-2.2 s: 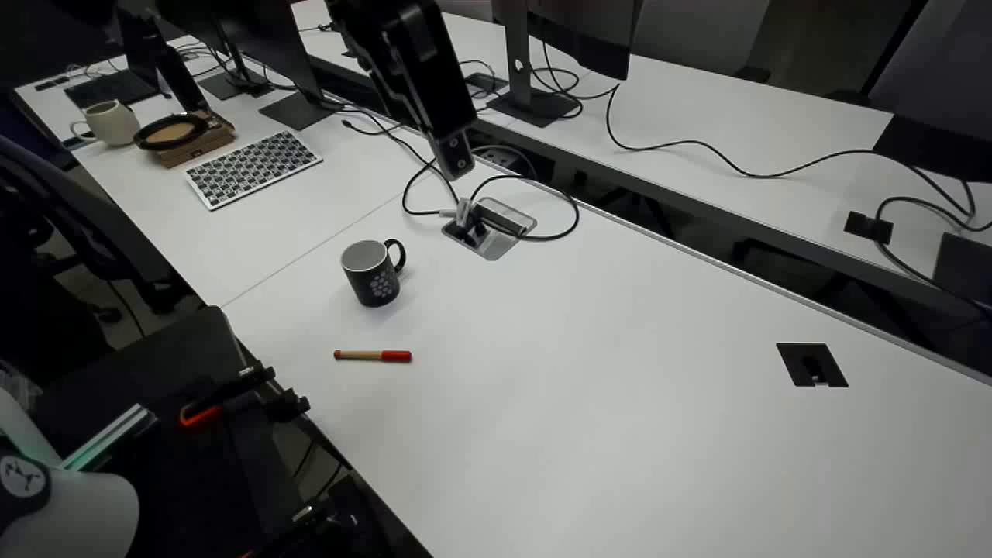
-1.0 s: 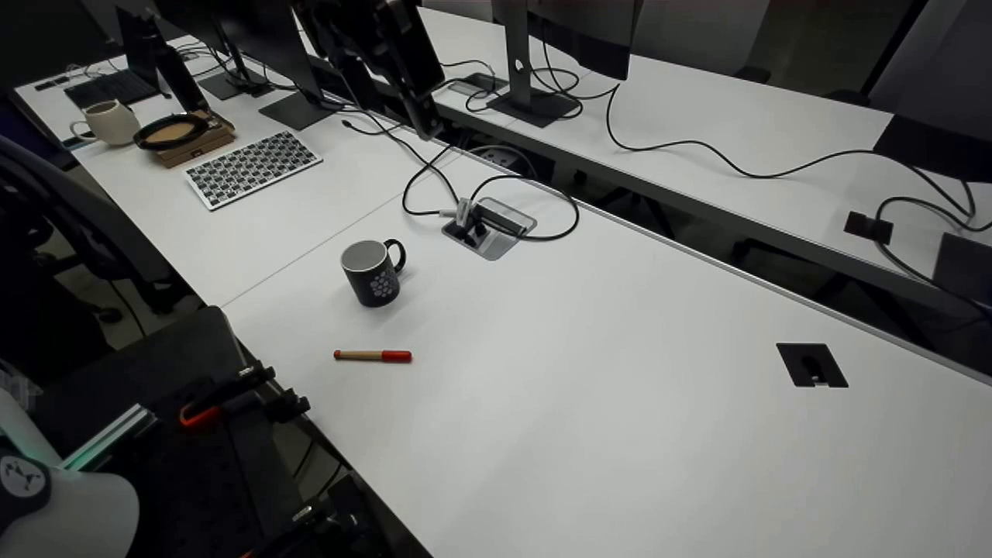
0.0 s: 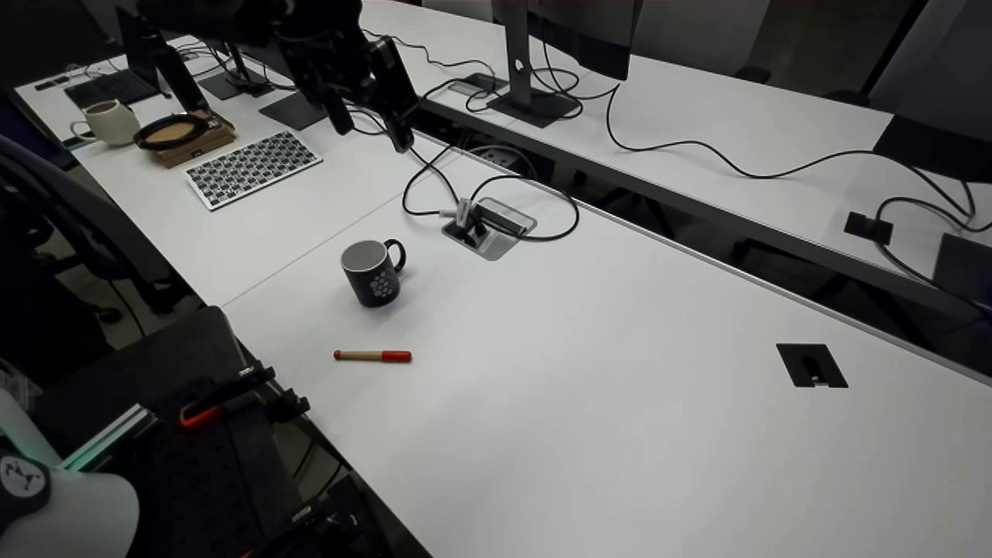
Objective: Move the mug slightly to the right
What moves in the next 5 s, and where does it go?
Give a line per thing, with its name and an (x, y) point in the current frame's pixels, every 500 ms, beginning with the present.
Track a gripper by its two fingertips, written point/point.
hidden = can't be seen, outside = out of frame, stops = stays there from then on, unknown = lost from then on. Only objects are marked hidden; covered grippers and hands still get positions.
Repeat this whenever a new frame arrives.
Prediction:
gripper: (409, 148)/(354, 132) (406, 140)/(352, 131) (432, 156)/(381, 148) (437, 162)/(387, 154) (434, 187)/(386, 174) (420, 203)/(375, 189) (415, 213)/(376, 196) (415, 230)/(378, 211) (413, 235)/(377, 216) (407, 243)/(371, 225) (406, 240)/(371, 221)

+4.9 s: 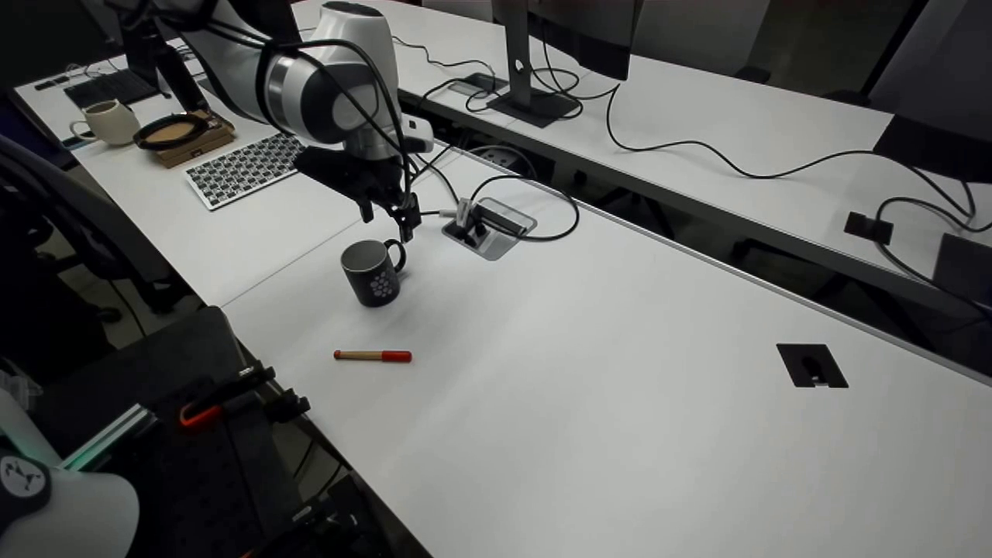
black mug: (372, 273) (372, 273) (372, 273) (372, 273) (372, 273) (373, 273) (374, 271) (381, 263) (398, 257) (420, 266) (439, 277)
gripper: (406, 240)/(371, 221) (403, 245)/(370, 225) (404, 248)/(372, 227) (406, 251)/(373, 230) (403, 253)/(384, 241) (397, 250)/(391, 246) (397, 250)/(391, 246) (404, 237)/(398, 233) (422, 228)/(415, 224) (448, 236)/(441, 232) (470, 258)/(465, 251)

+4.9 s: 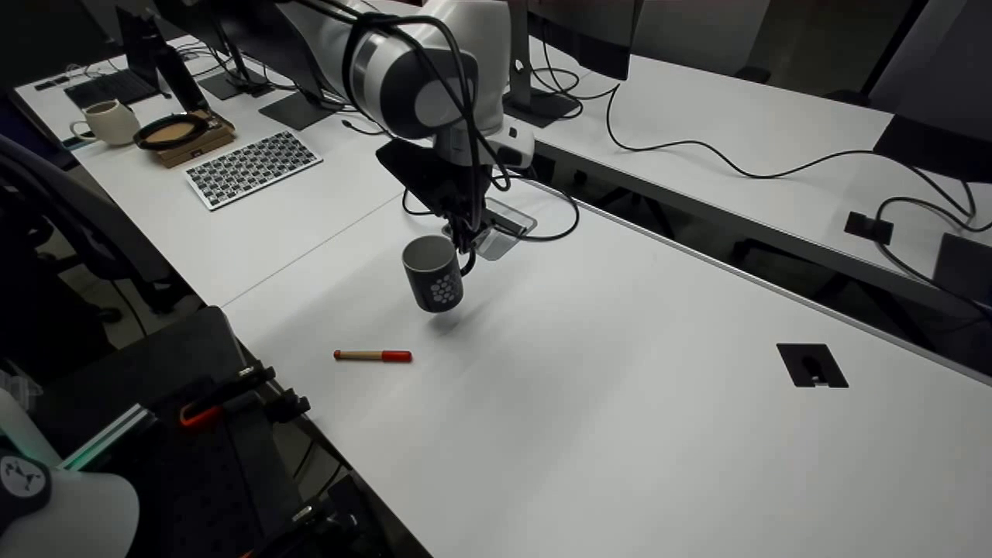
black mug: (436, 273) (449, 288) (462, 304) (467, 323) (468, 349) (464, 366) (459, 372) stops
gripper: (466, 252)/(460, 247) (480, 271)/(476, 264) (494, 290)/(491, 282) (501, 313)/(499, 304) (502, 345)/(503, 335) (494, 371)/(496, 361) (486, 384)/(489, 373) (483, 388)/(489, 372) (477, 389)/(491, 341) (487, 339)/(488, 284) (442, 225)/(421, 190)

